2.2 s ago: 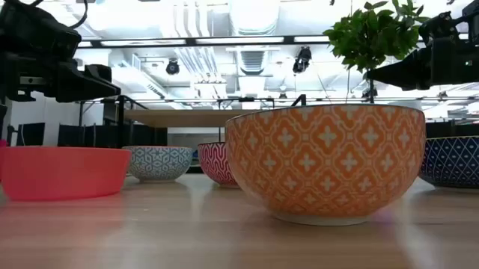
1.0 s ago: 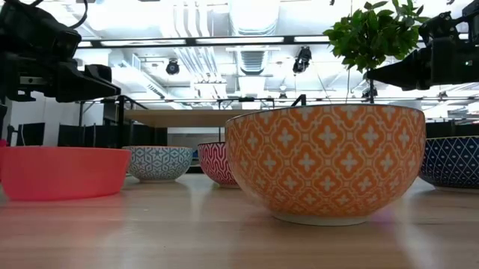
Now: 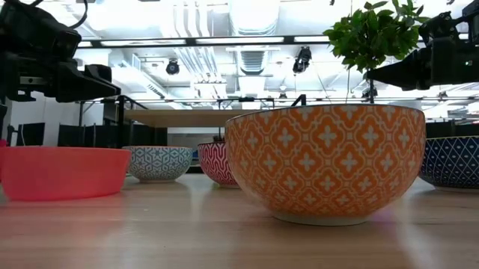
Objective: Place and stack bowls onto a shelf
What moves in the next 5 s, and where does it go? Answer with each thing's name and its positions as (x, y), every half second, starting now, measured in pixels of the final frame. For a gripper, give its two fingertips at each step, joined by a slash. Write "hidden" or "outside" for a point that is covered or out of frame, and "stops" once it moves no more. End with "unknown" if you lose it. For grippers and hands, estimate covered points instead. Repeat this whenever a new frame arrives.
red plastic bowl: (65, 173) (65, 173) (65, 173) (65, 173) (65, 173) (65, 173) (62, 173) (55, 173) (56, 133) (148, 77) (187, 82)
robot's left gripper: (117, 93)/(114, 93) (119, 8)/(116, 4) outside (155, 30)/(155, 27) (159, 82)/(158, 79) (110, 100)/(108, 98) (93, 139)/(79, 137) (85, 165)/(77, 166) (76, 138)/(76, 138) (174, 69)/(174, 69) (171, 81)/(171, 81)
robot's right gripper: (366, 88)/(366, 88) (366, 87)/(365, 87) (366, 58)/(366, 59) (365, 58)/(365, 58) (362, 48)/(362, 48) (357, 57)/(357, 57) (355, 62)/(355, 62) (356, 66)/(356, 66) stops

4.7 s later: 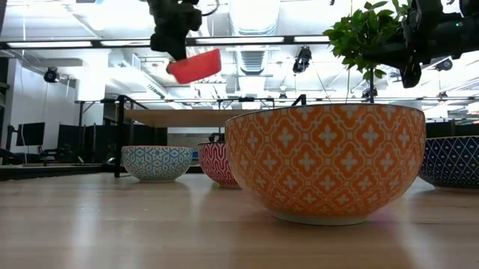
red plastic bowl: (195, 66) (182, 93) (177, 101) stops
robot's left gripper: (183, 66)/(183, 66) (166, 92)/(166, 92) (164, 99)/(164, 99) (161, 99)/(164, 98) (194, 65)/(194, 63) (197, 44)/(197, 42) (175, 14)/(174, 12) (153, 20)/(152, 18) outside stops
robot's right gripper: (356, 68)/(356, 69) (356, 68)/(356, 69) (357, 71)/(357, 71) (357, 71)/(357, 71) (356, 75)/(356, 76) (341, 68)/(341, 69) (307, 50)/(308, 51) (309, 81)/(309, 81) (328, 106)/(328, 107) (328, 136)/(327, 136) (304, 136)/(304, 136)

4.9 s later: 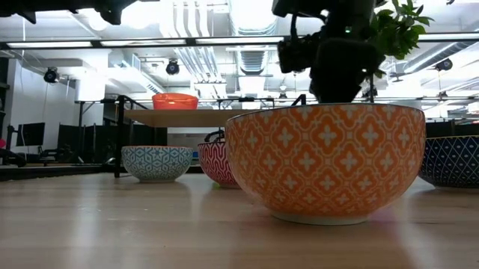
purple plastic bowl: hidden hidden hidden hidden (338, 111) (237, 65) (201, 66) (189, 78) (184, 84) (182, 91) (180, 97)
robot's right gripper: (311, 140)/(311, 140) (300, 139)/(298, 139) (300, 161)/(298, 159) (304, 176)/(303, 176) (313, 142)/(313, 142) (231, 64)/(231, 64) (206, 59)/(206, 59) (208, 75)/(208, 75) (200, 78)/(200, 78) (196, 76)/(201, 79) (180, 74)/(182, 75)

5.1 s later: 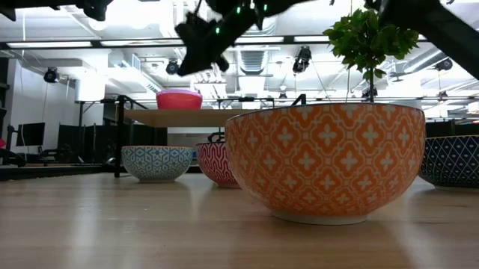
light blue and white patterned bowl: (157, 164) (157, 164) (157, 164) (157, 164) (157, 164) (157, 164) (157, 164) (157, 163) (160, 152) (183, 103) (232, 80)
robot's left gripper: outside outside (154, 21)/(153, 19) (168, 49)/(168, 46) (165, 71)/(164, 68) (157, 113)/(155, 111) (155, 145)/(148, 144) (151, 165)/(146, 166) (144, 160)/(144, 160) (176, 80)/(176, 80) (232, 60)/(232, 60)
robot's right gripper: (179, 69)/(180, 69) (198, 40)/(198, 40) (258, 19)/(258, 19) (298, 33)/(298, 33) (321, 50)/(321, 50) (330, 38)/(330, 38) (330, 39)/(330, 39) (330, 40)/(330, 40) (330, 40)/(330, 41) (331, 44)/(331, 44) (331, 44)/(331, 44)

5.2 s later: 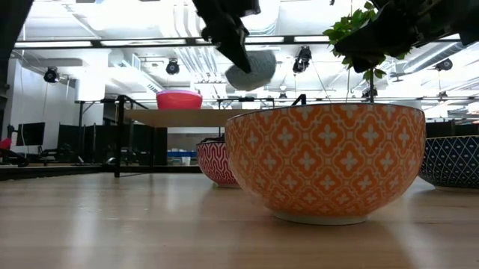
light blue and white patterned bowl: (251, 71) (249, 88) (247, 90) (250, 96) (253, 100) stops
robot's left gripper: (248, 71)/(248, 71) (246, 88)/(246, 88) (247, 89)/(247, 89) (251, 102)/(251, 102) (251, 102)/(251, 102) (255, 94)/(255, 96) (252, 82)/(253, 83) (254, 92)/(254, 92) (249, 96)/(250, 96) (248, 80)/(249, 79) (227, 32)/(227, 29)
robot's right gripper: (330, 44)/(330, 44) (330, 44)/(330, 44) (330, 44)/(330, 44) (330, 44)/(330, 44) (330, 45)/(330, 45) (330, 49)/(330, 49) (330, 49)/(330, 49) (330, 49)/(330, 49) (330, 49)/(330, 49) (327, 51)/(327, 51) (314, 38)/(314, 39)

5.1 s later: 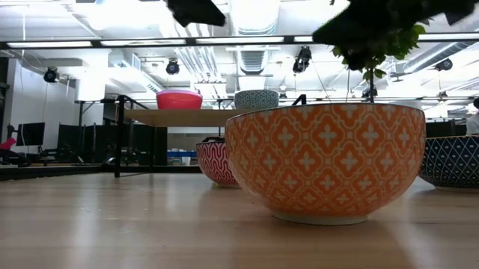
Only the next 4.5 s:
yellow plastic bowl: hidden hidden hidden hidden hidden hidden (291, 97) (220, 70) (181, 59) (187, 73)
robot's left gripper: (221, 22)/(221, 19) (179, 22)/(180, 20) (168, 36)/(170, 35) (162, 39)/(164, 38) (163, 39)/(164, 38) (162, 39)/(164, 39) (151, 27)/(152, 25) (141, 12)/(141, 9) (134, 11)/(135, 8) (127, 9)/(128, 6)
robot's right gripper: (307, 36)/(307, 36) (320, 80)/(320, 80) (347, 120)/(350, 120) (345, 141)/(355, 140) (342, 168)/(350, 166) (337, 162)/(337, 162) (275, 69)/(275, 69) (205, 26)/(205, 27) (179, 52)/(179, 52) (185, 64)/(185, 64)

